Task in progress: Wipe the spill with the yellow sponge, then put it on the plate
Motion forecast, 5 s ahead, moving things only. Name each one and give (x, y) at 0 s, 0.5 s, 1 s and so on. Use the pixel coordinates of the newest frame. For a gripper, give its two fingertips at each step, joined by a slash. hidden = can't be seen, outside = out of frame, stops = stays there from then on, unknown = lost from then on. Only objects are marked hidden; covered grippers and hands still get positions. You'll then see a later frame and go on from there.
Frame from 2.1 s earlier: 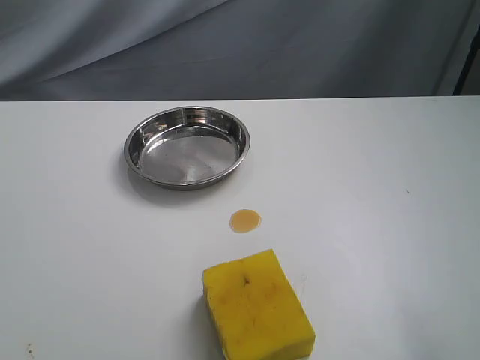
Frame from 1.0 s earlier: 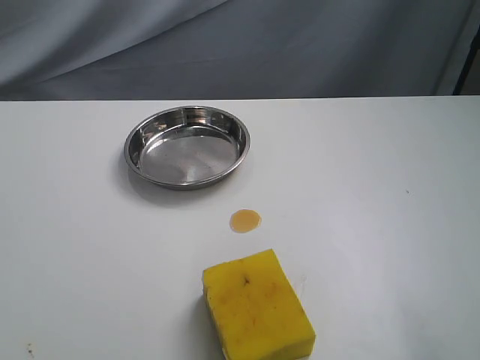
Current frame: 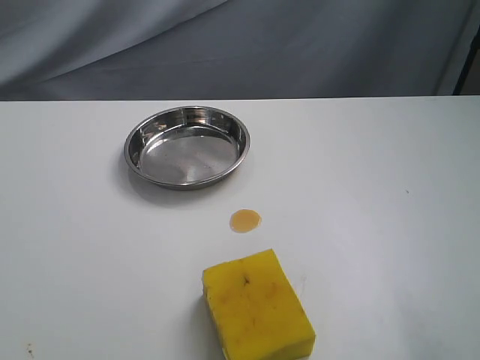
yellow sponge: (258, 308) (258, 308) (258, 308) (258, 308) (258, 308) (258, 308) (258, 309) (257, 311) (288, 217) (271, 191) (267, 201)
robot's left gripper: outside outside outside (130, 239)/(130, 239) (225, 231)/(225, 232) (237, 232)/(256, 244) (237, 244)/(269, 262) (234, 267)/(252, 279) (277, 184)/(279, 184) (242, 157)/(243, 157) (250, 186)/(251, 186)

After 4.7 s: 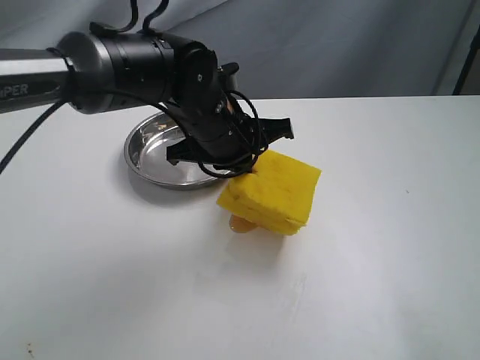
yellow sponge: (269, 192) (265, 206) (257, 211) (256, 213) (255, 214) (251, 217) (232, 229) (219, 253) (250, 272) (256, 226) (273, 255)
robot's left gripper: (250, 171)/(251, 170) (245, 189)/(246, 188) (221, 194)/(247, 192) (228, 163)/(261, 167) (258, 195)/(285, 203) (261, 213)/(266, 214) (235, 231)/(237, 232) (219, 256)/(221, 257) (296, 271)/(298, 272) (264, 196)/(266, 197) (287, 204)/(289, 205)

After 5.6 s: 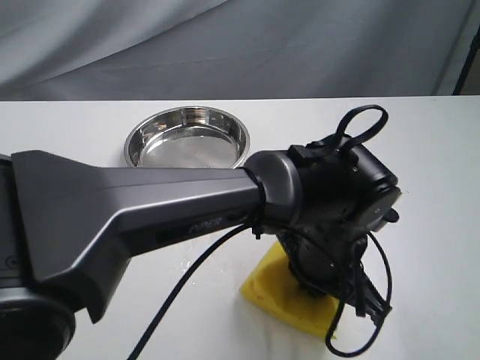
yellow sponge: (294, 290) (262, 267) (231, 243) (223, 237) (282, 277) (311, 296) (293, 282) (329, 268) (273, 264) (287, 289) (316, 303)
robot's left gripper: (315, 298)/(317, 300) (333, 331)/(335, 332) (259, 246)/(261, 247) (226, 229)/(227, 230) (330, 297)/(331, 298) (297, 266)/(298, 267) (229, 233)/(230, 233) (346, 255)/(348, 256) (271, 197)/(273, 197) (300, 285)/(301, 286) (343, 300)/(344, 301)

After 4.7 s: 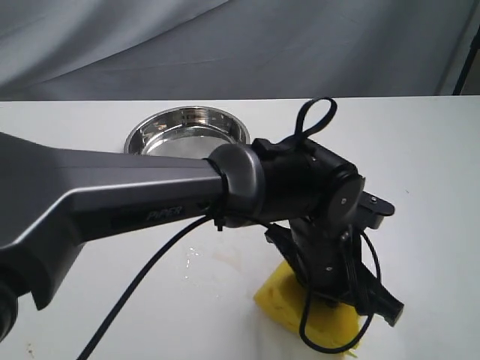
yellow sponge: (311, 307) (318, 293) (327, 288) (332, 295) (319, 300) (291, 307) (280, 301) (273, 289) (229, 304) (236, 308) (282, 285)
robot's left gripper: (340, 311)/(341, 312) (343, 273)/(347, 276) (318, 259)/(357, 289) (372, 256)/(427, 310) (365, 289)/(390, 320) (300, 320)/(301, 322) (382, 343)/(385, 345) (279, 267)/(280, 268) (238, 300)/(239, 301) outside (350, 325)/(352, 327)

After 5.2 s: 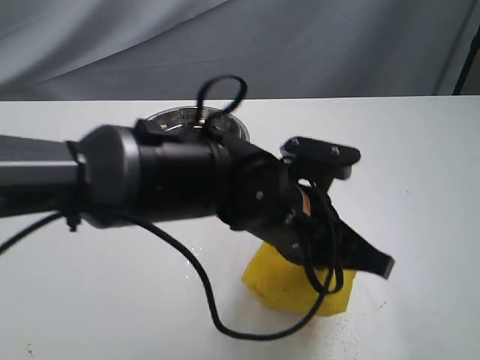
yellow sponge: (300, 276) (252, 180) (185, 127) (179, 130) (181, 142) (183, 151) stops
robot's left gripper: (342, 262)/(344, 263) (279, 153)/(281, 154) (208, 101)/(209, 101) (201, 113)/(202, 113) (191, 126)/(215, 133) (193, 104)/(220, 105) (146, 111)/(146, 111) outside outside stops

